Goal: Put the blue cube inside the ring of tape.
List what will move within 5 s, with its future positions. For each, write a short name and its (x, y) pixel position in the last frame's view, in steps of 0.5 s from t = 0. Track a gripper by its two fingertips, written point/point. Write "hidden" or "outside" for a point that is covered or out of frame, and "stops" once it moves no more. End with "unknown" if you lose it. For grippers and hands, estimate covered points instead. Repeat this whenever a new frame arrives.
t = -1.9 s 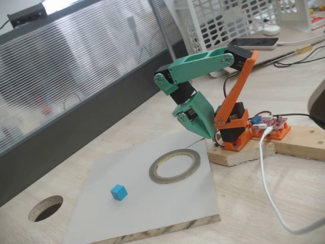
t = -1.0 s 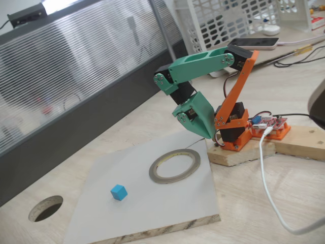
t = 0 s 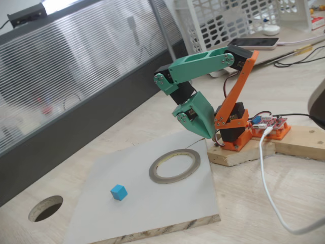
green robot gripper: (210, 139)/(213, 138) (203, 139)/(205, 138) (196, 138)/(198, 138) (192, 143)/(194, 142) (168, 156)/(171, 155) (139, 174)/(142, 173) (121, 182)/(123, 181) (104, 185)/(106, 185) (97, 186)/(99, 186) (102, 190)/(105, 190) (86, 192)/(110, 190)

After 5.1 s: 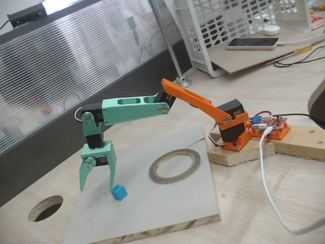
green robot gripper: (82, 192)/(111, 190) (85, 193)/(115, 189) (86, 193)/(117, 188) (88, 196)/(118, 190) (88, 196)/(118, 190) (98, 197)/(127, 190) (111, 199)/(138, 190) stops

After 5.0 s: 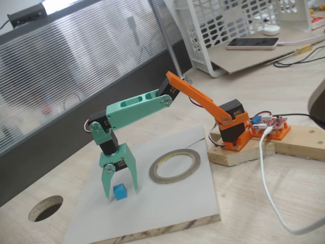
blue cube: (120, 192) (121, 191) (123, 190) (118, 182) (124, 159) (140, 145) (158, 144) (169, 148) (177, 152) (176, 155) (179, 158)
green robot gripper: (108, 199)/(137, 192) (116, 198)/(129, 194) (120, 198)/(131, 194) (113, 189)/(125, 187) (119, 164)/(129, 164) (135, 151)/(145, 151) (154, 150)/(164, 149) (164, 155)/(175, 153) (172, 159)/(184, 157) (171, 162)/(182, 159) (174, 164)/(185, 162)

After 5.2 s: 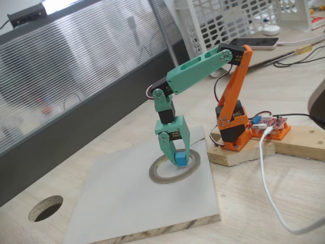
blue cube: (181, 159) (180, 162) (178, 162) (176, 163) (175, 163) (175, 163) (173, 163) (170, 165) (167, 166) stops
green robot gripper: (176, 165)/(187, 163) (175, 168)/(186, 166) (173, 168)/(185, 167) (171, 168)/(182, 167) (170, 168)/(181, 168) (170, 168)/(181, 168) (163, 166)/(178, 166) (153, 163)/(173, 163) (142, 160)/(168, 161) (133, 156)/(159, 157) (132, 150)/(152, 153)

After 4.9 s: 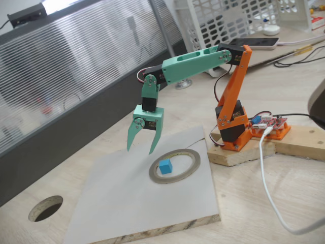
green robot gripper: (128, 151)/(150, 154) (148, 147)/(162, 149) (168, 144)/(174, 144) (190, 144)/(193, 144) (200, 148)/(202, 148) stops

